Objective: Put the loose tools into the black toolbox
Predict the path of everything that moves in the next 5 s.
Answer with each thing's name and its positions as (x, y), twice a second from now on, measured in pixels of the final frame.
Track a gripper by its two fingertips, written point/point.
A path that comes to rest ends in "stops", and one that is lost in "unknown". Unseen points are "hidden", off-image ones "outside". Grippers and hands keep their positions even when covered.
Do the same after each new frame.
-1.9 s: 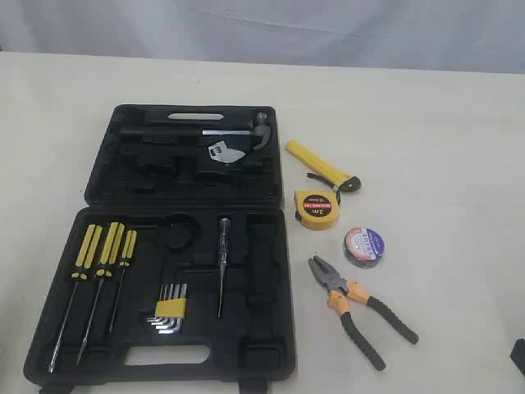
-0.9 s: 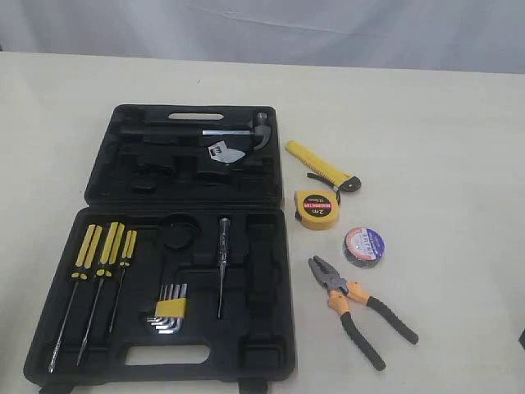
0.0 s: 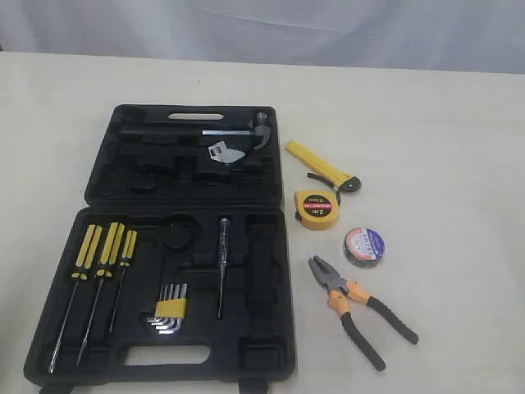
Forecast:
roll of black electrical tape: (363, 247) (363, 247) (363, 247) (363, 247) (363, 247) (363, 247) (363, 247) (283, 172) (186, 212) (175, 232) (174, 235)
robot's right gripper: outside outside (410, 218)/(410, 218) (353, 251)/(383, 240) (341, 242)/(394, 231) (343, 251)/(400, 238) (347, 258)/(387, 248) (271, 184)/(315, 170) (161, 224)/(203, 204) (145, 254)/(185, 230) (142, 258)/(188, 230)

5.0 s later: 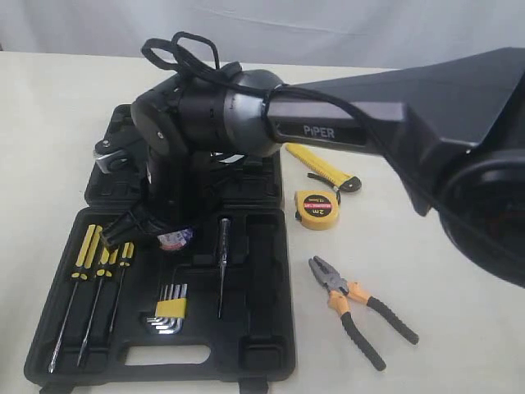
robot's right gripper: (142, 258)/(188, 230) (138, 228)/(179, 205) (170, 242)/(170, 242) (163, 226)/(163, 226) (159, 217)/(159, 217) (166, 245)/(166, 245) (218, 127)/(218, 127) (347, 205)/(347, 205) (306, 207)/(354, 200) (302, 196)/(359, 189) (295, 207)/(348, 199)

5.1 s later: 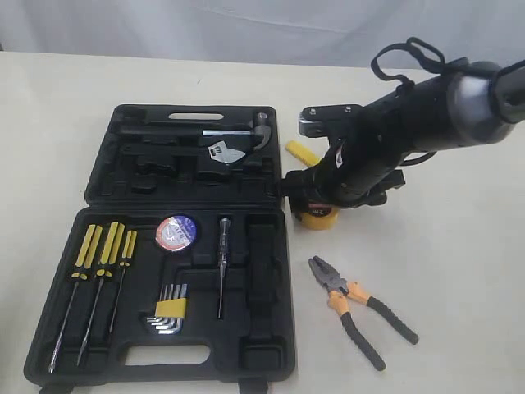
yellow tape measure: (317, 209) (324, 206) (331, 199) (337, 183) (263, 112) (243, 142) (251, 171) (252, 178) stops
robot's right gripper: (294, 208)/(347, 201) (298, 210)/(342, 205) (306, 200)/(352, 194) (307, 178)/(362, 170) (226, 104)/(287, 100) (213, 164)/(260, 153) (221, 169)/(267, 163) (223, 184)/(268, 178) (219, 185)/(271, 177) (228, 159)/(269, 148) (256, 174)/(256, 174)

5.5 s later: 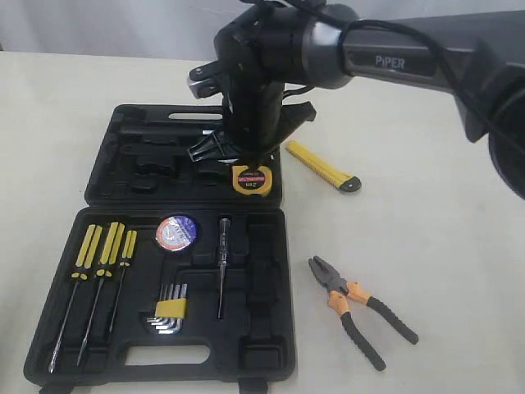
robot's right gripper: (247, 169)/(248, 169) (240, 173)/(240, 173) (247, 188)/(248, 188) (254, 122)/(254, 122) (302, 101)/(302, 101) (358, 114)/(358, 114) (359, 139)/(359, 139) (355, 139)/(359, 137) (341, 140)/(357, 132) (335, 136)/(351, 129) (327, 120)/(345, 114)

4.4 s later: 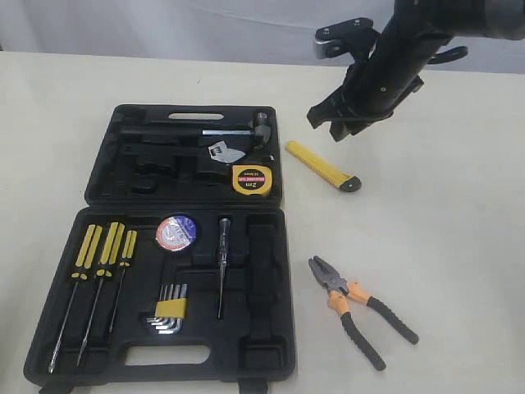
yellow utility knife: (323, 166) (323, 166) (323, 166) (323, 166) (323, 166) (323, 166) (323, 168) (319, 137) (314, 106) (301, 118) (281, 264)
robot's right gripper: (335, 137)/(352, 130) (327, 116)/(344, 109) (328, 151)/(347, 146) (321, 154)/(354, 145) (328, 160)/(357, 146) (322, 178)/(354, 160) (332, 197)/(354, 184) (337, 197)/(359, 184) (352, 148)/(379, 137) (300, 107)/(337, 96) (275, 279)/(316, 259)

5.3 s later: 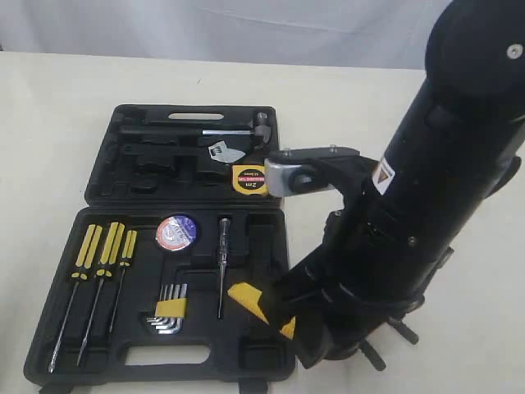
yellow utility knife: (290, 323) (301, 369) (304, 379) (285, 337) (281, 325) (277, 302) (278, 283) (275, 272) (271, 267) stops
open black toolbox: (171, 247) (171, 247) (171, 247) (169, 246) (167, 245) (167, 245) (177, 245) stops
robot's right gripper: (296, 354)/(340, 333) outside/(354, 386) outside/(354, 392) (279, 355)/(322, 336) (272, 323)/(313, 305) (266, 275)/(304, 262) (251, 235)/(284, 221) (246, 224)/(283, 210) (250, 235)/(297, 218) (262, 192)/(306, 176) (352, 298)/(394, 271)

